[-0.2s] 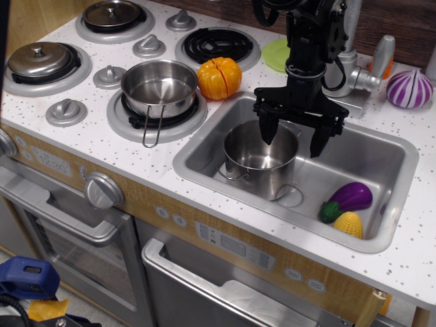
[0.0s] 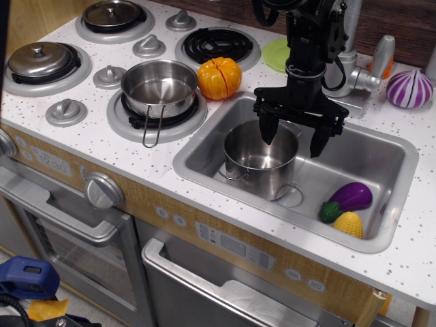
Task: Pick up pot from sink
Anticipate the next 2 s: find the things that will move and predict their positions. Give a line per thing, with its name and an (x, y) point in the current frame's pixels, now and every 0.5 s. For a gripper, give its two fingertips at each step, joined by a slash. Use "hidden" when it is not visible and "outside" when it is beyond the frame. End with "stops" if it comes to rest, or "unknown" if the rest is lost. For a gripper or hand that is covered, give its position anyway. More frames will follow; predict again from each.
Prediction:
tall steel pot: (261, 161) (261, 161) (261, 161) (253, 162) (249, 154)
black robot gripper: (268, 144)/(313, 157) (266, 160)/(310, 174) (263, 176)/(305, 192) (272, 177)/(292, 186) (279, 170)/(285, 174)

